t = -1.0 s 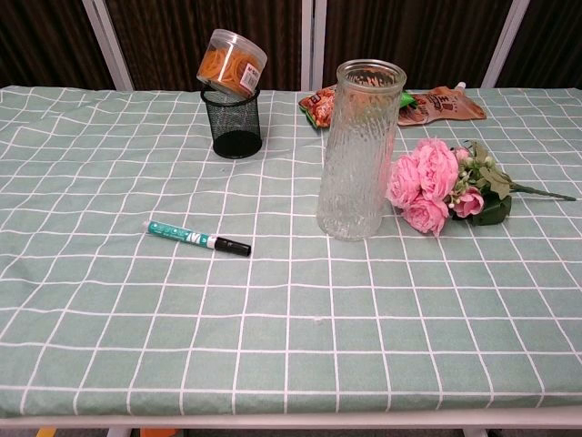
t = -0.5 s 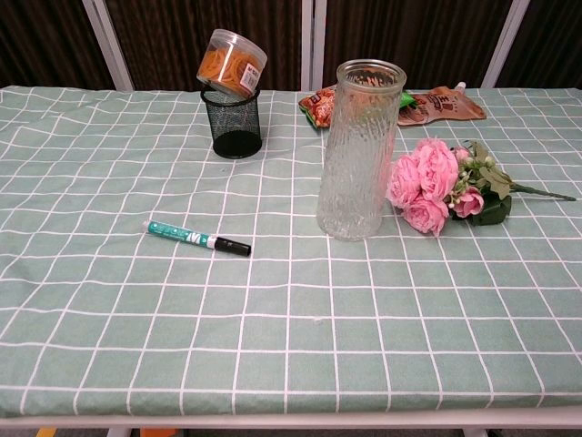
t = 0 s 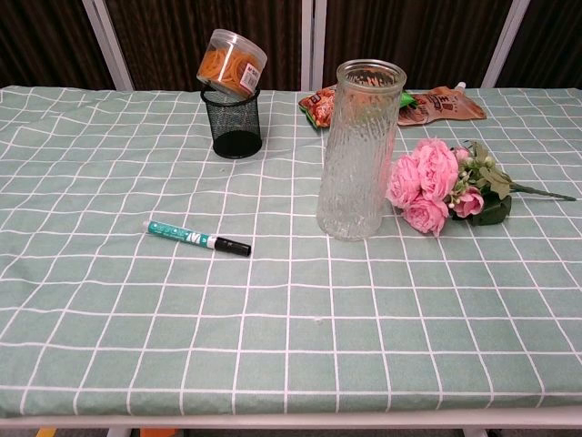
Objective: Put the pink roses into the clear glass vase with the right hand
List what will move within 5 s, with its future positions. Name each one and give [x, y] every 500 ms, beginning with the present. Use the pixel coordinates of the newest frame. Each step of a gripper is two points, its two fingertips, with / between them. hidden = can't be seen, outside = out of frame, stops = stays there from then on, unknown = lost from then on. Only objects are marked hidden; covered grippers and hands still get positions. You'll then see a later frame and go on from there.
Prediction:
pink rose bouquet: [462, 187] [462, 187] [462, 187] [463, 188] [475, 184] [500, 144] hidden [426, 7] [389, 16] [372, 33] [366, 57]
black two-finger robot gripper: outside outside [434, 126]/[486, 207] [411, 145]/[461, 223] [430, 144]/[465, 214] [469, 98]/[486, 168] outside outside outside outside outside

